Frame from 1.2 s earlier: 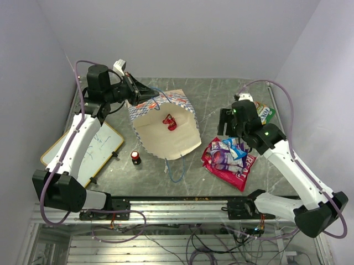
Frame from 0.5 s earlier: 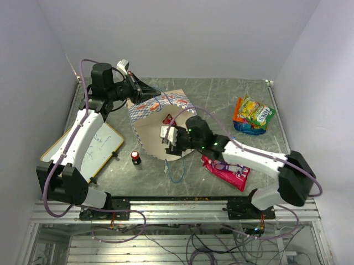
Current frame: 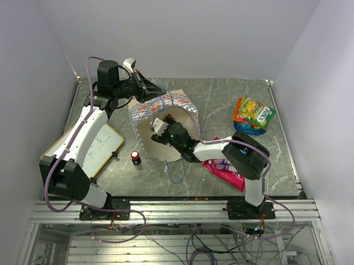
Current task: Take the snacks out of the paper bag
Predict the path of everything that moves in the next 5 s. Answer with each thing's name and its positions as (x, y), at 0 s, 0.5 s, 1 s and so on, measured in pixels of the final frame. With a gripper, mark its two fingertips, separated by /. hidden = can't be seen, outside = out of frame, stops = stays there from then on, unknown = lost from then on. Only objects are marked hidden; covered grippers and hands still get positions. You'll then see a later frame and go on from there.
blue checkered paper bag: (164, 125) (165, 123) (166, 122) (169, 124) (174, 127) (173, 126) (174, 118) (170, 113) (166, 112) (161, 112) (159, 112)
small red snack packet: (170, 121) hidden hidden hidden (167, 132) (184, 129) (205, 107) (233, 91) (241, 99) (250, 106) (251, 107)
robot's left gripper: (166, 92)/(166, 92) (171, 92)/(171, 92) (170, 93)/(170, 93) (170, 94)/(170, 94) (171, 92)/(171, 92) (173, 83)/(173, 83) (175, 68)/(175, 68) (145, 65)/(145, 65) (133, 71)/(133, 70) (129, 74)/(133, 66) (123, 75)/(132, 62)
robot's right gripper: (159, 132)/(166, 121) (160, 121)/(172, 112) (170, 122)/(176, 118) (171, 124)/(173, 122) (170, 136)/(171, 135) (186, 134)/(186, 133) (192, 113)/(193, 113) (249, 87)/(249, 87) (257, 103)/(257, 103) (254, 104)/(256, 105) (249, 105)/(260, 107)

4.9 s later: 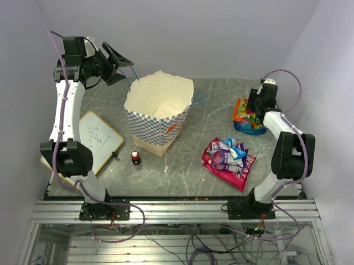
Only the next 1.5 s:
robot's left gripper: (125, 76)/(133, 63) (118, 79)/(129, 66) (110, 71)/(128, 66) (86, 84)/(110, 87)
robot's right gripper: (250, 104)/(259, 106) (243, 99)/(263, 102) (246, 84)/(266, 88) (280, 79)/(306, 87)

